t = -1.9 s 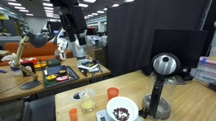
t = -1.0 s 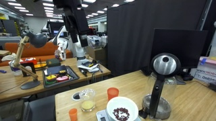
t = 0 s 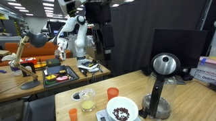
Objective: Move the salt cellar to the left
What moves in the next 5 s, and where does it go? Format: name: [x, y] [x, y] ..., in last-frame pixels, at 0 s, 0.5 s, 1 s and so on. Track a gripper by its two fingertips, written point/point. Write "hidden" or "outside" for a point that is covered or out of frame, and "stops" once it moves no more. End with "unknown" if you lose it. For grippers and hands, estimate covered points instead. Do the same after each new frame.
black robot gripper: [108, 60]/[99, 53] [108, 65]/[101, 58] [109, 94]/[104, 79] [109, 105]/[106, 87] [110, 108]/[107, 89] [126, 119]/[118, 105] [135, 120]/[124, 115] [135, 120]/[124, 117] outside outside outside

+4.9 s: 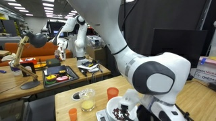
small white salt cellar with red label: hidden hidden hidden hidden hidden hidden hidden hidden hidden [109, 109] [104, 103]
black robot gripper: outside outside outside outside outside outside outside outside outside [104, 110]/[104, 104] [99, 105]/[99, 99]

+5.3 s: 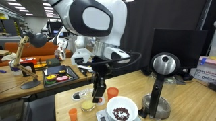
small white salt cellar with red label: [100, 100] [93, 88] [86, 76] [82, 70] [84, 70] [86, 73] [86, 79] [86, 84] [84, 87] [86, 89] [87, 91]
black robot gripper: [96, 102]/[96, 96] [89, 90]/[89, 86] [83, 78]/[81, 75] [80, 72]/[78, 69] [82, 72]/[79, 69] [84, 74]/[82, 72] [86, 80]/[83, 78] [86, 86]/[83, 84] [83, 89]/[82, 86] [86, 90]/[84, 88] [88, 91]/[85, 89]

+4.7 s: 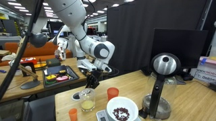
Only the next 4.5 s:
black robot gripper: [88, 91]/[85, 89] [88, 91]/[85, 89] [92, 90]/[84, 86] [93, 86]/[85, 83] [94, 75]/[87, 71] [93, 74]/[86, 70] [92, 74]/[85, 69] stops

